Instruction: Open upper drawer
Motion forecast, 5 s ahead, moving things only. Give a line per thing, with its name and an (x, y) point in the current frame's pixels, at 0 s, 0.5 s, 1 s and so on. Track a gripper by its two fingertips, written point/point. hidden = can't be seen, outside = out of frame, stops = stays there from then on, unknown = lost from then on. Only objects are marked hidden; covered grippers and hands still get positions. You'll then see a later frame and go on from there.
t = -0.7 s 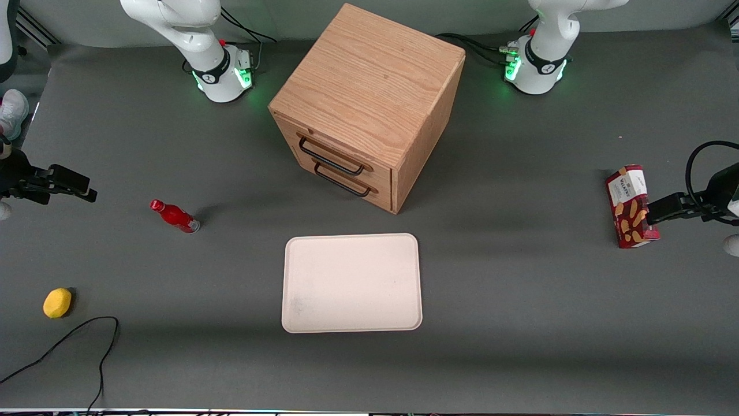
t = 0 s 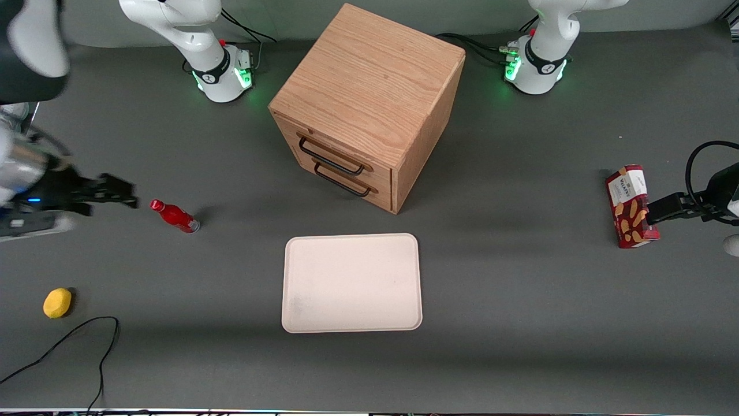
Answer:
wooden upper drawer with black handle: (358, 118) (358, 118) (358, 118) (358, 118) (358, 118) (357, 120) (349, 131) (342, 142) (330, 160) (322, 173) (313, 186)
gripper: (93, 211)/(136, 205) (195, 203)/(236, 185) (255, 187)/(290, 161) (294, 184)/(319, 152) (310, 187)/(333, 156) (313, 190)/(335, 160) (310, 198)/(331, 168) (294, 220)/(316, 191) (270, 240)/(294, 211) (259, 254)/(285, 225) (239, 267)/(265, 238)

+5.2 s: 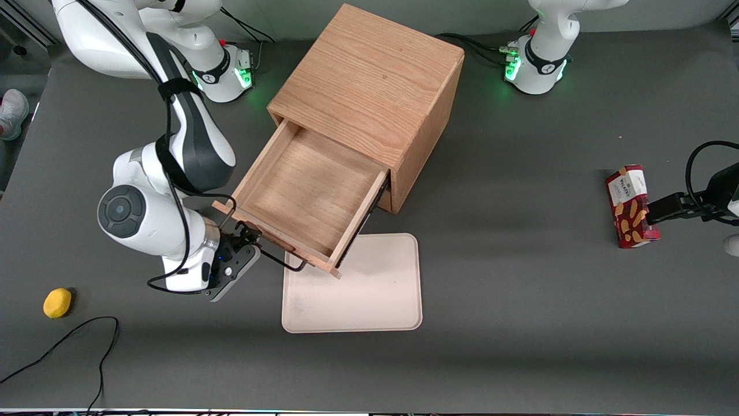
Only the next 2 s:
gripper: (230, 275)/(258, 247) (218, 283)/(247, 255) (198, 288)/(231, 260) (76, 239)/(123, 229) (67, 174)/(111, 168)

